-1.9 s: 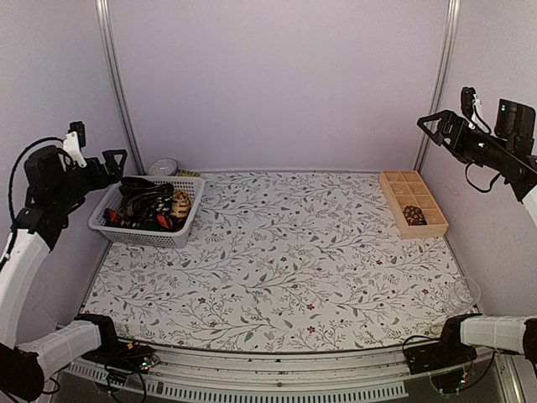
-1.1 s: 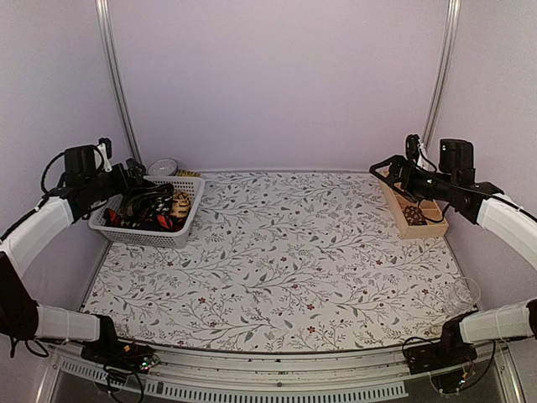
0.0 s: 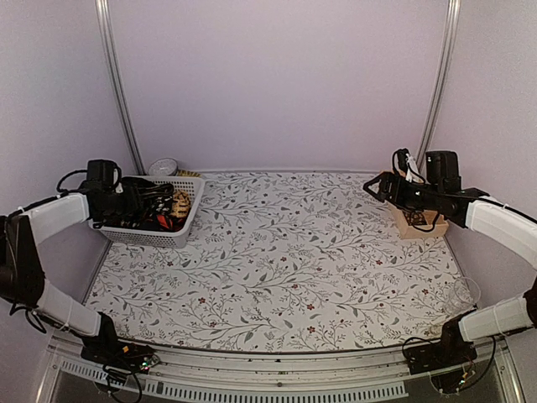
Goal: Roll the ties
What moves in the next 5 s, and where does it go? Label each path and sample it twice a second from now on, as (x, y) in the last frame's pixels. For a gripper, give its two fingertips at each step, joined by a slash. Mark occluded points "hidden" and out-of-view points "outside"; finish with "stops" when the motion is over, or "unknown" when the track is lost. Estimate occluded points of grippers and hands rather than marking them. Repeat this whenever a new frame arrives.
black floral tie: (159, 208) (159, 208) (159, 208) (159, 208) (161, 200) (173, 150) (255, 155) (360, 213) (365, 261) stops
yellow patterned tie: (180, 204) (180, 204) (180, 204) (180, 204) (182, 204) (193, 202) (198, 201) (198, 201) (198, 201) hidden hidden
robot's left gripper: (125, 209)/(143, 201) (129, 203)/(149, 195) (159, 191)/(182, 189) (155, 203)/(177, 205) (165, 205)/(166, 205) (158, 115)/(158, 115) (269, 95)/(270, 95) (311, 124)/(328, 132) (204, 170)/(234, 186) (202, 196)/(214, 218) (207, 206)/(207, 206)

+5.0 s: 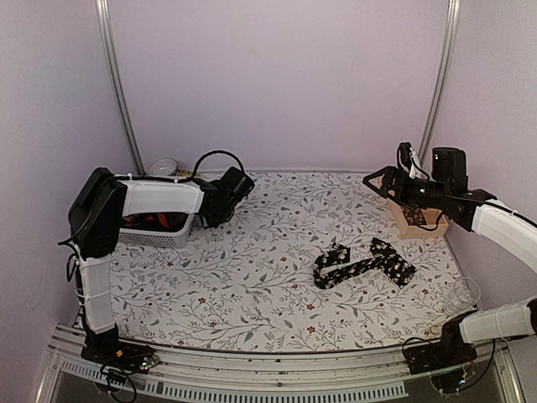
white plastic basket of ties: (149, 212) (149, 212) (149, 212) (149, 212) (149, 212) (149, 212) (149, 212) (149, 212) (161, 215) (186, 224) (217, 207)
yellow patterned tie: hidden (193, 201) hidden (186, 198) (184, 199) (182, 203) (182, 204) hidden (211, 204) (231, 213) (259, 196)
robot's left gripper: (207, 204)/(207, 204) (204, 179)/(215, 201) (206, 199)/(212, 216) (202, 170)/(203, 172) (184, 162)/(197, 178) (183, 188)/(209, 206) (199, 199)/(226, 214) (180, 205)/(200, 214) (195, 218)/(197, 219) (218, 245)/(221, 246) (263, 217)/(266, 218)
robot's right gripper: (363, 180)/(382, 191) (363, 181)/(381, 192) (362, 183)/(380, 193) (361, 184)/(379, 194) (360, 184)/(378, 194) (362, 188)/(381, 197) (354, 202)/(374, 210) (352, 210)/(373, 216) stops

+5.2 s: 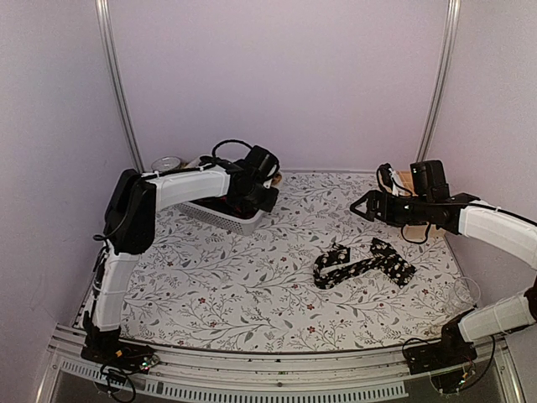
black floral tie: (366, 264) (366, 264) (366, 264) (366, 264) (366, 264) (366, 264) (366, 264) (366, 264) (366, 264) (356, 257) (327, 249)
white plastic basket of ties: (228, 196) (227, 192) (227, 192) (227, 192) (236, 182) (244, 174) stops
yellow patterned tie: (268, 185) (263, 185) (263, 185) (263, 185) (271, 174) (279, 165) stops
robot's left gripper: (260, 200)/(272, 204) (249, 147)/(278, 157) (209, 216)/(236, 229) (209, 224)/(235, 233) (228, 204)/(253, 211) (243, 203)/(268, 208) (303, 209)/(326, 220) (315, 241)/(334, 252) (326, 255)/(337, 263) (327, 251)/(327, 251) (195, 173)/(204, 172)
robot's right gripper: (350, 208)/(372, 214) (351, 209)/(372, 214) (351, 209)/(373, 214) (352, 207)/(374, 213) (353, 208)/(375, 213) (354, 211)/(376, 216) (361, 216)/(384, 222) (369, 212)/(392, 219) (369, 213)/(392, 220) (368, 212)/(392, 219) (360, 205)/(382, 213)

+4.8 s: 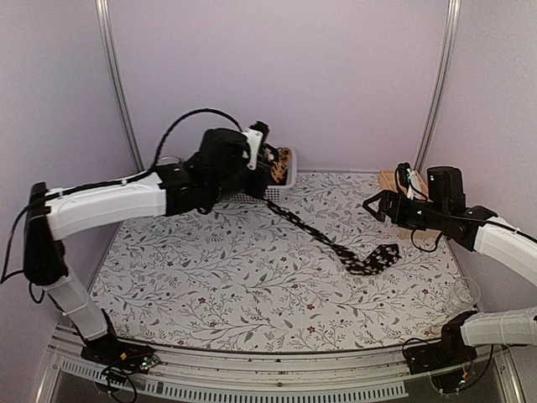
black floral tie: (342, 248) (293, 251) (244, 254) (238, 254) (233, 254) (247, 255) (262, 253) (268, 253) stops
robot's left gripper: (266, 171)/(266, 171) (146, 230)/(178, 219) (135, 226)/(167, 213) (122, 231)/(154, 218) (118, 231)/(150, 218) (126, 235)/(157, 225) (148, 238)/(180, 232) (134, 243)/(164, 233) (134, 255)/(163, 244) (138, 263)/(165, 253) (140, 263)/(157, 256)
robot's right gripper: (363, 205)/(385, 212) (351, 209)/(372, 216) (300, 259)/(324, 252) (288, 274)/(309, 266) (296, 268)/(299, 267) (336, 254)/(337, 254) (369, 243)/(377, 243) (354, 237)/(374, 236) (348, 255)/(370, 253) (349, 258)/(371, 256) (353, 263)/(370, 260)

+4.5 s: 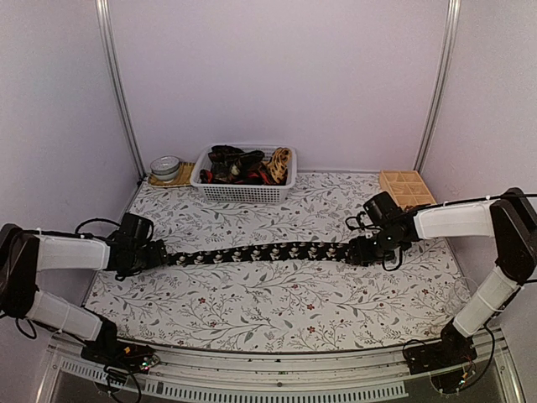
black floral tie: (268, 253) (267, 253) (265, 254) (265, 254) (265, 254) (265, 253) (264, 253) (258, 251) (209, 228) (198, 212) (221, 216)
robot's left gripper: (138, 263)/(164, 254) (140, 263)/(156, 257) (136, 255)/(156, 248) (130, 259)/(152, 242) (130, 260)/(148, 239) (132, 262)/(148, 242) (134, 258)/(145, 245) (138, 245)/(139, 245) (110, 158)/(110, 158) (229, 118)/(229, 118) (229, 160)/(229, 160)
robot's right gripper: (349, 259)/(371, 256) (353, 263)/(370, 260) (359, 260)/(364, 259) (354, 258)/(368, 255) (363, 250)/(381, 253) (361, 245)/(377, 251) (360, 246)/(373, 251) (363, 244)/(367, 246) (359, 229)/(374, 234) (360, 218)/(374, 223) (326, 208)/(341, 213)

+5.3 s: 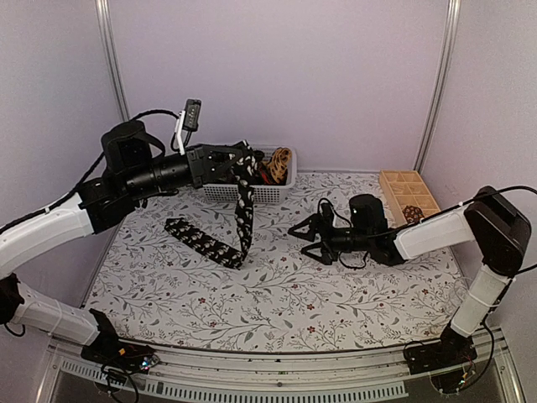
black floral tie: (227, 225) (238, 201) (257, 190) (266, 179) (269, 172) (269, 160) (267, 151) (270, 158) (282, 190) (274, 228) (266, 267)
robot's left gripper: (242, 154)/(242, 154) (255, 109)/(255, 109) (265, 75)/(265, 75) (270, 57)/(270, 57) (275, 55)/(275, 55) (273, 47)/(273, 47) (265, 38)/(265, 38) (247, 41)/(247, 41) (196, 129)/(196, 129) (191, 188)/(191, 188) (181, 202)/(182, 202)
robot's right gripper: (289, 231)/(301, 250) (271, 220)/(268, 252) (270, 214)/(270, 242) (279, 200)/(266, 232) (290, 192)/(270, 222) (294, 178)/(274, 206) (276, 173)/(260, 198) (279, 200)/(279, 201) (343, 163)/(343, 172) (337, 219)/(351, 236) (328, 240)/(349, 256)

